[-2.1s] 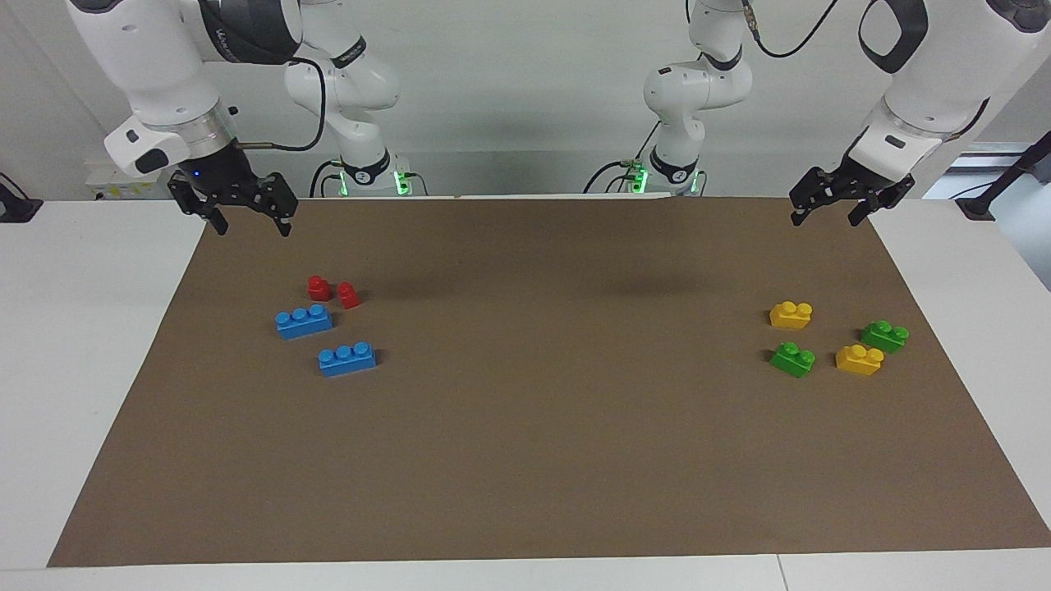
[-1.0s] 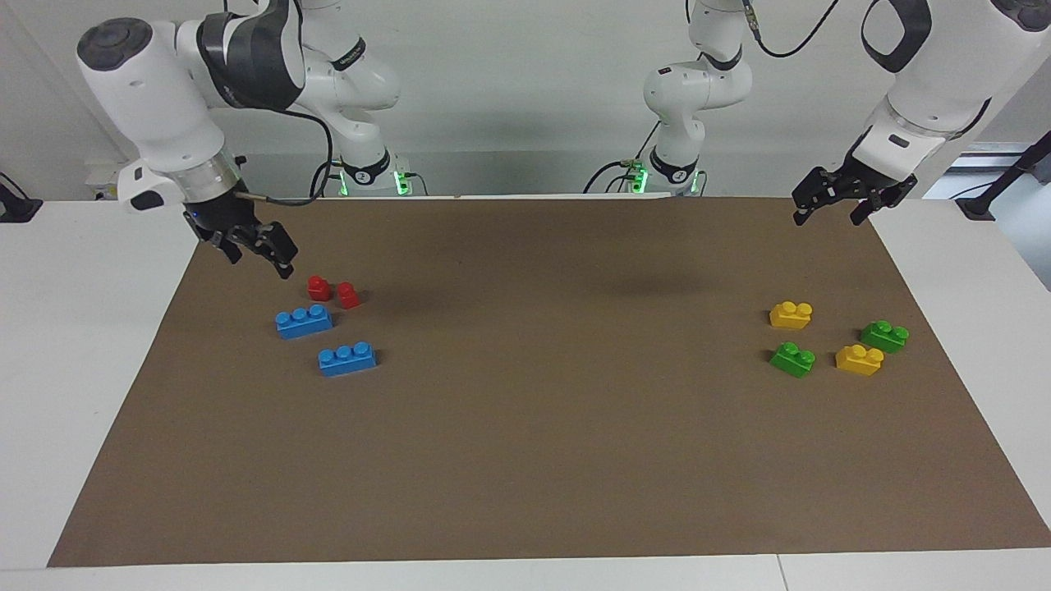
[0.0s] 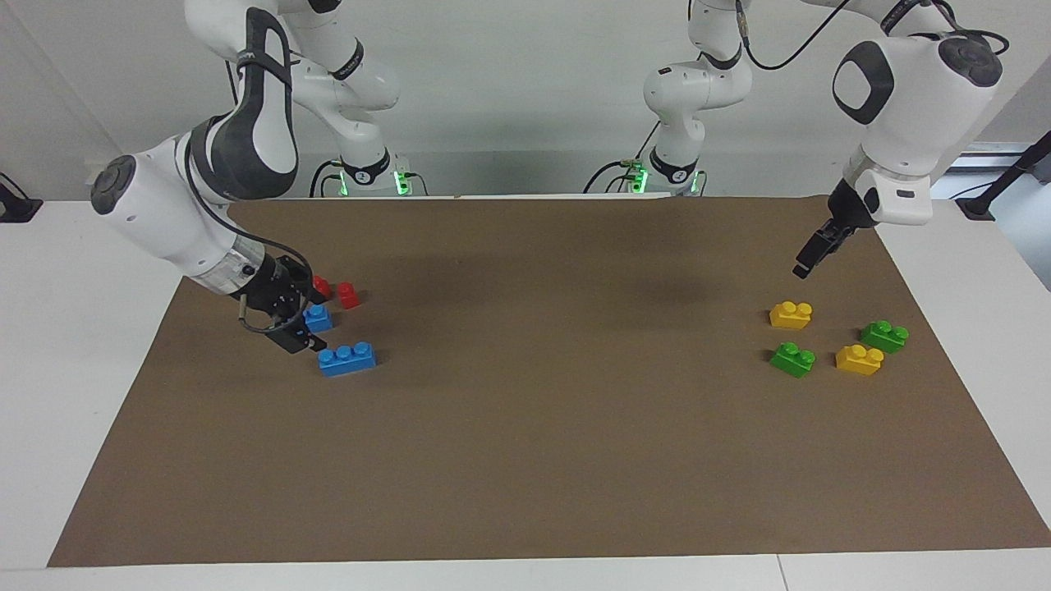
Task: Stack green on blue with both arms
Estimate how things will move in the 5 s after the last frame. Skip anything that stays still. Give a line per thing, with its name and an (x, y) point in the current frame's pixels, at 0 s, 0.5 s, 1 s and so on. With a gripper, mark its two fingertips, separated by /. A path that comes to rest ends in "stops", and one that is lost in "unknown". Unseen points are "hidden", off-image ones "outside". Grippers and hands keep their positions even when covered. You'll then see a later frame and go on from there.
blue toy brick: (347, 358) (347, 358) (347, 358) (347, 358) (347, 358) (347, 358) (347, 355) (355, 345) (412, 325) (484, 314) (525, 310)
green toy brick: (792, 358) (792, 358) (792, 358) (792, 358) (792, 358) (792, 358) (791, 358) (790, 358) (790, 358) (790, 357) (771, 346)
robot's left gripper: (804, 274)/(831, 249) (808, 324)/(819, 291) (821, 358)/(830, 323) (823, 376)/(832, 341) (816, 383)/(825, 348) (807, 384)/(817, 349) (802, 381)/(812, 347) (796, 379)/(805, 348) (799, 377)/(807, 348) (797, 371)/(801, 358) (795, 371)/(798, 358)
robot's right gripper: (323, 305)/(322, 347) (326, 314)/(332, 354) (312, 328)/(317, 368) (316, 336)/(321, 375) (320, 339)/(325, 378) (325, 340)/(329, 378) (332, 352)/(333, 372) (330, 351)/(332, 366) (386, 330)/(389, 346) (466, 314)/(468, 330) (524, 307)/(524, 322)

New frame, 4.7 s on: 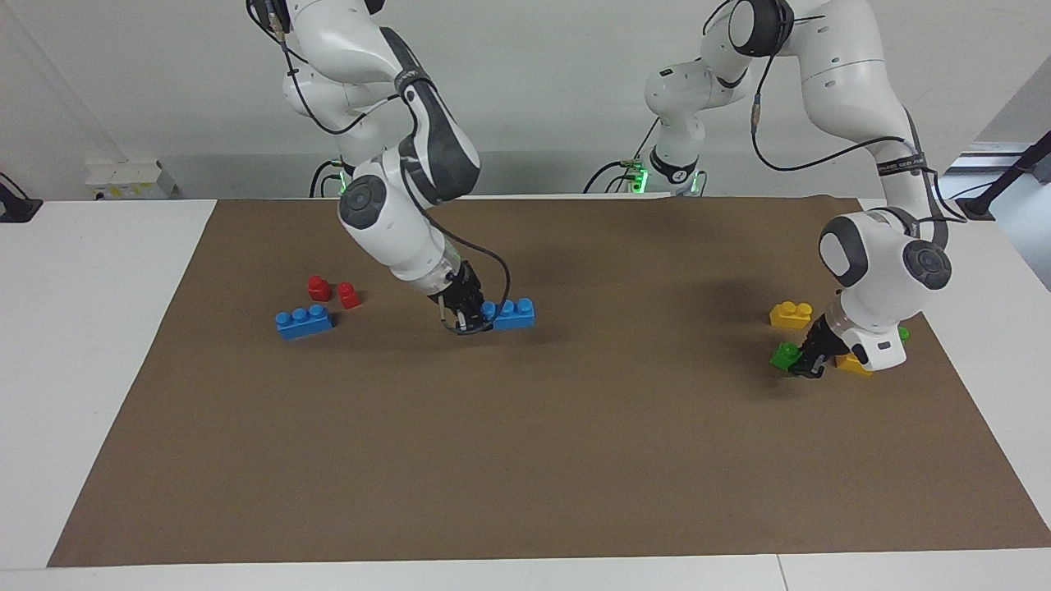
blue toy brick: (507, 314) (537, 308) (556, 305) stops
green toy brick: (790, 356) (759, 339) (718, 321) (647, 307) (592, 294) (567, 289) (562, 292) (561, 296) stops
robot's left gripper: (797, 372)/(801, 359) (785, 360)/(787, 346) (730, 333)/(728, 318) (658, 320)/(654, 306) (600, 306)/(597, 293) (574, 301)/(571, 289) (573, 305)/(569, 293) (570, 307)/(567, 295) (568, 311)/(565, 299) (581, 327)/(574, 296) (614, 334)/(603, 301)
robot's right gripper: (488, 313)/(490, 328) (536, 304)/(537, 318) (539, 305)/(540, 318) (535, 308)/(535, 322) (536, 309)/(536, 322) (537, 309)/(537, 321) (537, 309)/(537, 321) (536, 309)/(537, 321) (536, 309)/(536, 322) (531, 302)/(531, 328) (513, 305)/(510, 339)

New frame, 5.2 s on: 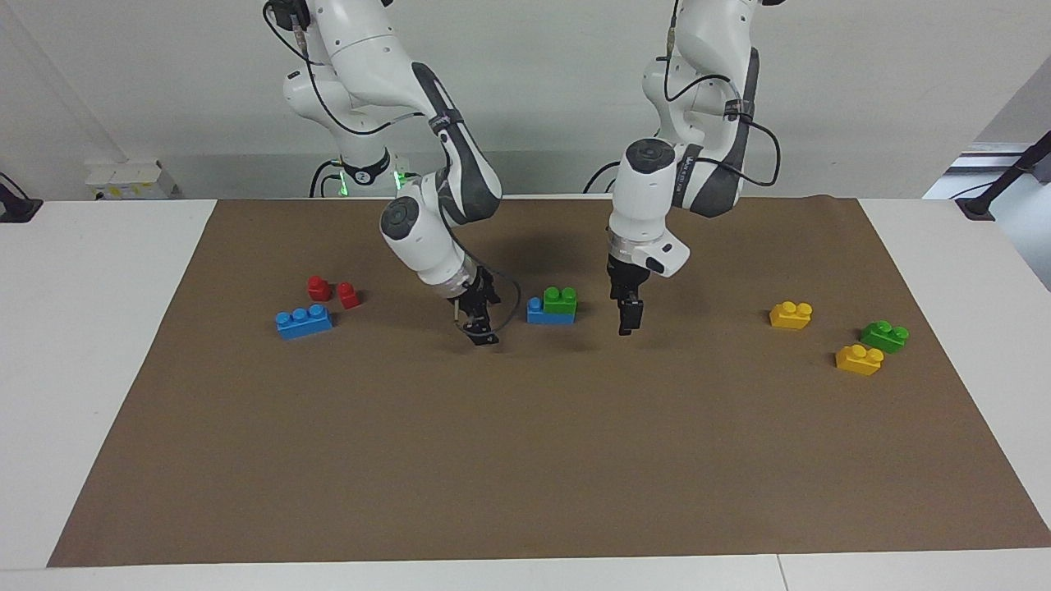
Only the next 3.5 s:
robot's left gripper: (626, 335)/(616, 302) (684, 342)/(682, 306) (737, 338)/(754, 304) (772, 306)/(813, 287) (783, 266)/(831, 254) (784, 244)/(835, 237) (786, 235)/(838, 230) (783, 233)/(835, 230)
robot's right gripper: (498, 305)/(496, 342) (440, 298)/(449, 333) (355, 294)/(383, 316) (283, 290)/(326, 294) (243, 260)/(295, 258) (220, 252)/(275, 250) (223, 246)/(279, 243) (212, 244)/(269, 244)

